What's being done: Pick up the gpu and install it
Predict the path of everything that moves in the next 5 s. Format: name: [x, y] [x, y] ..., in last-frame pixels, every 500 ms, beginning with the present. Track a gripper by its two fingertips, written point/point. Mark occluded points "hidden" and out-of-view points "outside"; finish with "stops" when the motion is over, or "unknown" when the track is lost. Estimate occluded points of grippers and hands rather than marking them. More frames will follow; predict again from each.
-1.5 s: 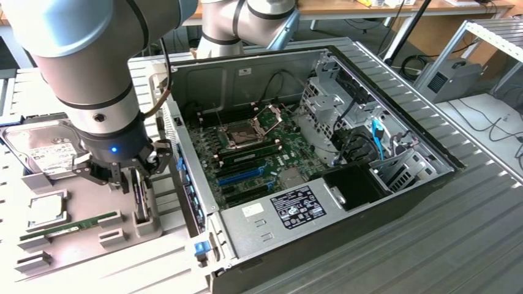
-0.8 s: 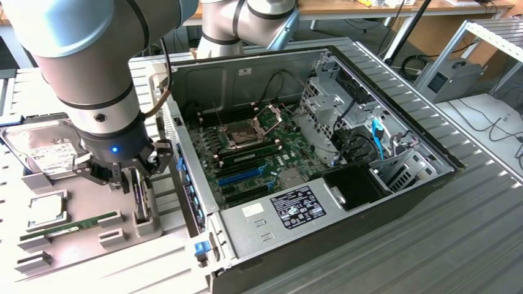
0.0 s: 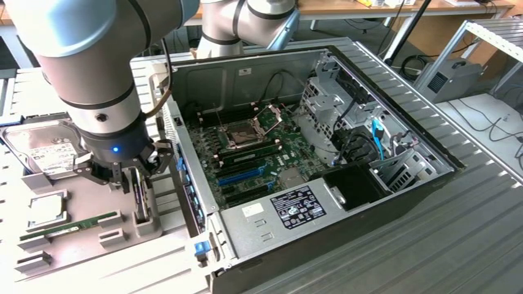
graphics card: [137, 185] [137, 185] [137, 185] [137, 185] [137, 185] [137, 185] [137, 184] [136, 182] [135, 179] [134, 176] [133, 172]
gripper: [150, 182]/[130, 186] [149, 182]/[129, 186] [149, 182]/[129, 186] [149, 182]/[129, 186] [149, 181]/[129, 185] [144, 182]/[134, 185] [144, 181]/[134, 184] [143, 179]/[133, 182] [142, 176]/[131, 178] [141, 173]/[130, 175] [140, 170]/[129, 173]

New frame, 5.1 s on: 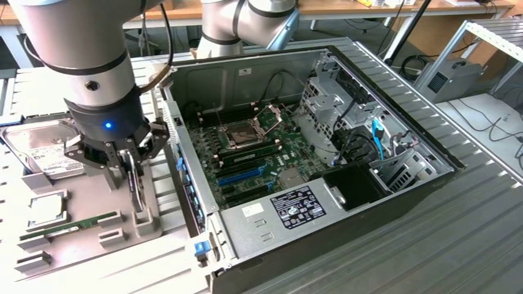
graphics card: [132, 171] [131, 167] [129, 162] [125, 153] [122, 145] [119, 136] [117, 130] [115, 123] [112, 116] [110, 110] [112, 109]
gripper: [140, 169]/[129, 172] [139, 166]/[127, 169] [137, 160]/[125, 163] [133, 151]/[121, 153] [129, 139]/[116, 142] [126, 130]/[113, 133] [123, 121]/[109, 123] [120, 114]/[106, 116] [118, 107]/[103, 110] [117, 103]/[101, 105] [116, 101]/[101, 103]

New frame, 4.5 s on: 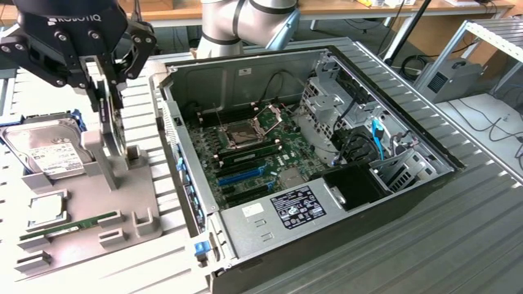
graphics card: [110, 110] [112, 109] [113, 108] [115, 107] [117, 106] [127, 105] [139, 102] [150, 101] [161, 99] [175, 97] [195, 94]
gripper: [117, 103]/[101, 105] [116, 101]/[101, 103] [116, 101]/[101, 103] [118, 100]/[102, 103] [124, 99]/[108, 102] [134, 98]/[119, 100] [144, 96]/[129, 98] [156, 94]/[142, 96] [168, 92]/[154, 94] [181, 90]/[168, 92] [196, 87]/[184, 89]

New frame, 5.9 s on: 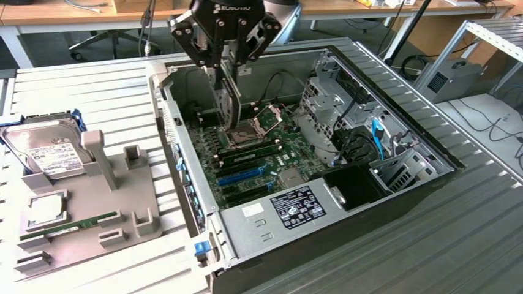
graphics card: [226, 88] [244, 85] [259, 82] [273, 79] [282, 77] [291, 75] [300, 73] [310, 71] stops
gripper: [231, 82]/[219, 83] [247, 79]/[236, 81] [266, 76]/[255, 77] [280, 74]/[270, 75] [296, 71]/[287, 72] [308, 69]/[299, 70] [318, 68]/[309, 69] [323, 67]/[315, 68] stops

